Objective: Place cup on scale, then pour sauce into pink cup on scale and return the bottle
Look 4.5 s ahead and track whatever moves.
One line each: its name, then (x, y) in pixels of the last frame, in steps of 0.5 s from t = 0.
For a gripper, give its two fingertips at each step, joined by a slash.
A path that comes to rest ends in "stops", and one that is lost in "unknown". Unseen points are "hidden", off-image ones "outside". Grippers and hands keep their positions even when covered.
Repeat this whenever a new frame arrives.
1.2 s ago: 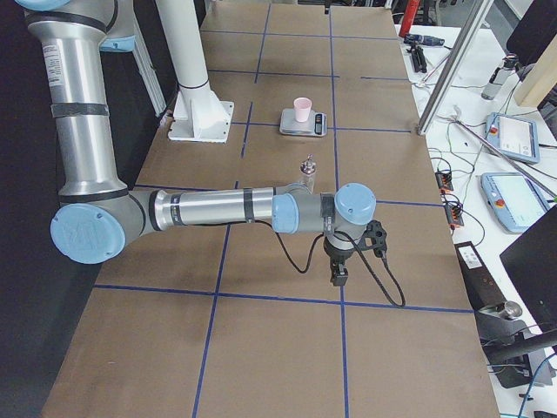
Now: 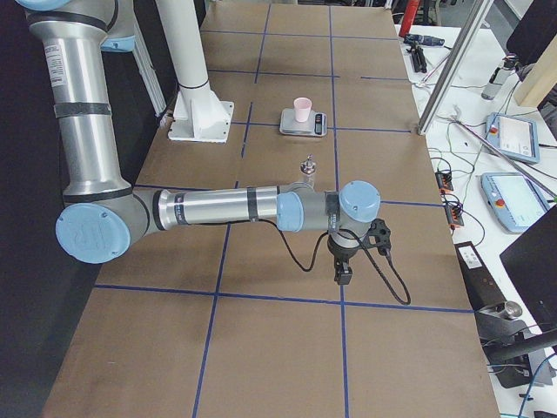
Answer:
robot's left gripper: outside outside outside outside outside/(320, 1) stops

